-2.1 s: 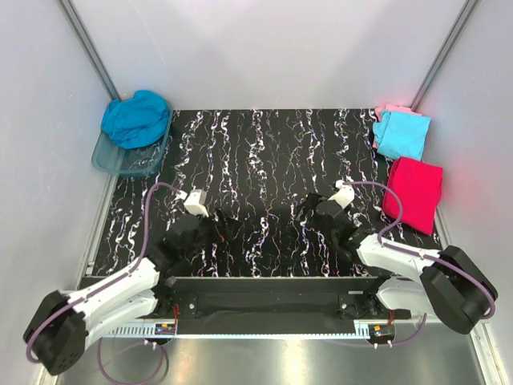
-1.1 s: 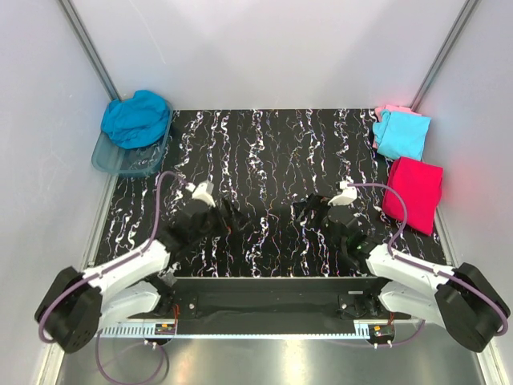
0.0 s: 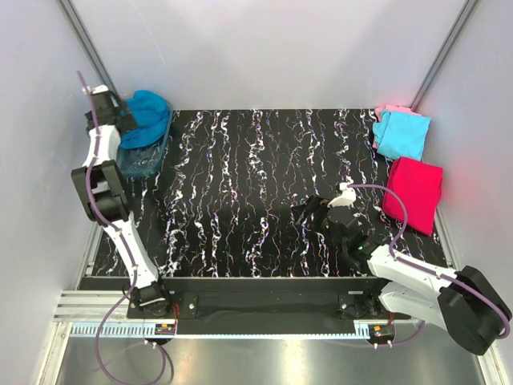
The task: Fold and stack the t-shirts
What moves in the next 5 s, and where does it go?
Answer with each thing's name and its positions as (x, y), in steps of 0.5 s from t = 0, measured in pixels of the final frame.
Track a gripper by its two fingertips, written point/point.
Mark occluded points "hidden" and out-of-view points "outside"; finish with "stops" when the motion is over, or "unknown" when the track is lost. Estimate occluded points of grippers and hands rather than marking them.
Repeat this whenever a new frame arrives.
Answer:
blue t-shirt: (135, 120) (135, 120) (135, 120) (135, 120) (135, 120) (135, 120) (135, 120) (141, 127) (147, 137) (177, 168) (220, 177)
translucent teal plastic bin: (133, 138) (133, 138) (133, 138) (133, 138) (133, 138) (133, 138) (133, 138) (133, 138) (133, 138) (146, 143) (169, 154)
robot's left gripper: (111, 134)/(131, 125) (112, 113)/(133, 107) (121, 115)/(122, 115) (130, 114)/(141, 109) (118, 113)/(139, 105) (112, 121)/(132, 111) (115, 126)/(130, 118) (128, 137)/(128, 137) (145, 99)/(145, 99) (235, 184)/(235, 184) (247, 154)/(247, 154)
robot's right gripper: (293, 207)/(314, 213) (293, 206)/(314, 212) (299, 202)/(319, 208) (300, 201)/(319, 207) (303, 200)/(322, 206) (304, 200)/(323, 206) (308, 198)/(325, 203) (310, 198)/(327, 204) (306, 202)/(325, 209) (304, 206)/(324, 213) (304, 207)/(323, 214)

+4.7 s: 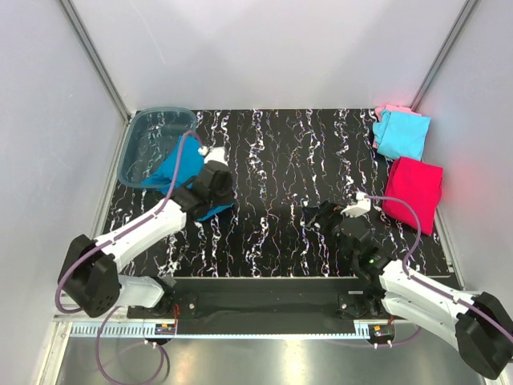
blue t-shirt: (189, 178) (240, 176) (226, 161) (265, 207) (283, 227) stops
translucent teal plastic bin: (158, 148) (176, 158) (177, 159) (177, 159) (177, 159) (177, 158) (172, 155) (166, 153) (161, 151) (153, 149) (141, 146)
robot's left gripper: (235, 193)/(235, 193) (228, 138)/(228, 138) (220, 93)/(220, 93) (280, 146)/(280, 146) (249, 197)/(273, 201) (241, 189)/(265, 187) (229, 184)/(251, 177) (208, 180)/(229, 170) (213, 161)/(234, 151) (213, 157)/(233, 147) (177, 149)/(196, 137)

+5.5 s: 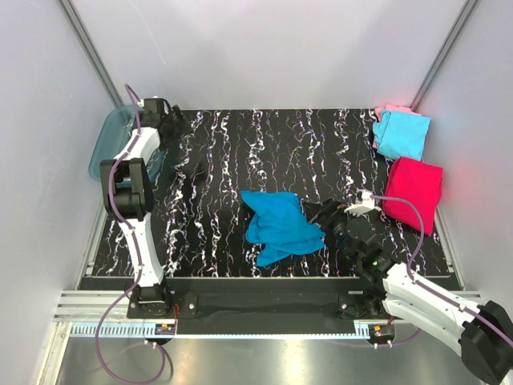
translucent teal plastic bin: (130, 144) (130, 144) (130, 144) (130, 144) (130, 143) (132, 137) stops
robot's left gripper: (173, 144)/(192, 131) (177, 113)/(201, 101) (165, 208)/(188, 193) (161, 212)/(182, 196) (155, 196)/(173, 178) (150, 174)/(170, 159) (148, 171)/(168, 154) (218, 145)/(245, 138) (262, 235)/(287, 248) (242, 242)/(267, 255) (245, 240)/(271, 253)
robot's right gripper: (305, 201)/(323, 208) (302, 203)/(321, 209) (301, 203)/(319, 209) (303, 202)/(320, 207) (304, 201)/(321, 207) (307, 201)/(324, 206) (306, 202)/(323, 207) (304, 203)/(322, 209) (304, 206)/(323, 212) (311, 203)/(334, 211) (326, 211)/(353, 220)

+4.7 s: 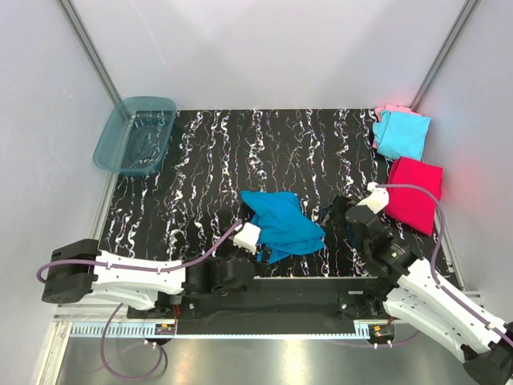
blue t-shirt: (282, 225) (282, 225) (282, 225) (282, 225) (280, 225) (280, 225) (285, 218) (298, 197) (310, 179) (312, 176) (304, 174)
robot's left gripper: (244, 240)/(270, 253) (241, 242)/(267, 254) (234, 251)/(259, 259) (233, 256)/(258, 263) (234, 258)/(259, 264) (233, 259)/(258, 266) (240, 249)/(266, 257) (243, 224)/(272, 233) (229, 223)/(256, 224) (254, 232)/(280, 236) (296, 256)/(324, 271)
robot's right gripper: (324, 209)/(349, 218) (326, 213)/(353, 222) (306, 226)/(329, 234) (296, 238)/(317, 246) (296, 226)/(318, 233) (294, 220)/(313, 226) (301, 204)/(301, 204) (306, 119)/(306, 119) (327, 84)/(327, 84) (318, 91)/(318, 91) (311, 90)/(311, 90)

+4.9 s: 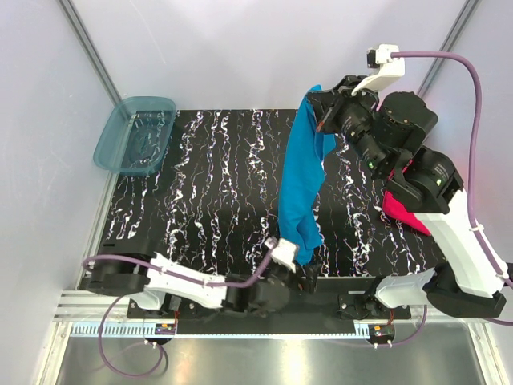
blue t-shirt: (304, 174) (305, 174) (306, 174) (307, 174) (308, 174) (301, 195) (297, 206) (277, 217) (300, 225) (305, 225) (309, 224)
robot's left gripper: (295, 252)/(322, 267) (277, 247)/(305, 260) (273, 247)/(300, 258) (286, 248)/(312, 259) (291, 242)/(291, 242) (260, 230)/(260, 230) (200, 222)/(200, 222) (176, 197)/(178, 197) (177, 184)/(178, 183) (210, 189)/(211, 189) (245, 233)/(246, 233)
robot's right gripper: (310, 90)/(310, 90) (321, 90)/(321, 90) (323, 89)/(323, 89) (326, 90)/(326, 90) (326, 93)/(326, 93) (360, 98)/(360, 98) (409, 143)/(409, 143) (392, 169)/(392, 169) (396, 179)/(396, 179) (383, 173)/(383, 173) (381, 159)/(381, 159)

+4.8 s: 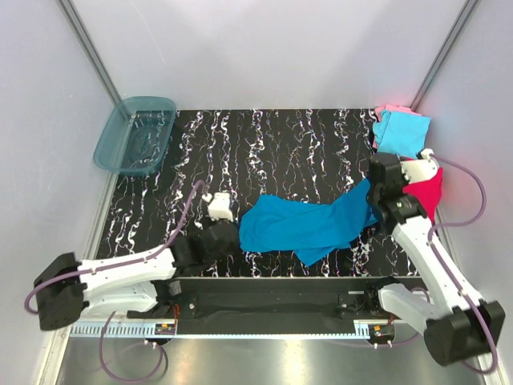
blue t-shirt: (308, 225) (312, 222) (315, 221) (315, 221) (316, 220) (307, 214) (287, 210) (285, 217) (291, 213) (300, 208) (316, 217)
robot's left gripper: (239, 225)/(240, 225) (248, 237)/(249, 237) (239, 251)/(254, 252) (245, 249)/(254, 250) (248, 244)/(248, 244) (226, 217)/(226, 217) (194, 195)/(194, 195) (178, 184)/(178, 184) (202, 196)/(202, 196) (206, 171)/(206, 171) (223, 185)/(223, 185)
robot's right gripper: (382, 166)/(382, 166) (371, 158)/(371, 158) (370, 157)/(370, 157) (370, 157)/(370, 157) (368, 158)/(368, 158) (379, 146)/(379, 146) (397, 149)/(397, 149) (401, 183)/(401, 183) (384, 196)/(384, 196) (407, 157)/(407, 157) (426, 156)/(426, 156)

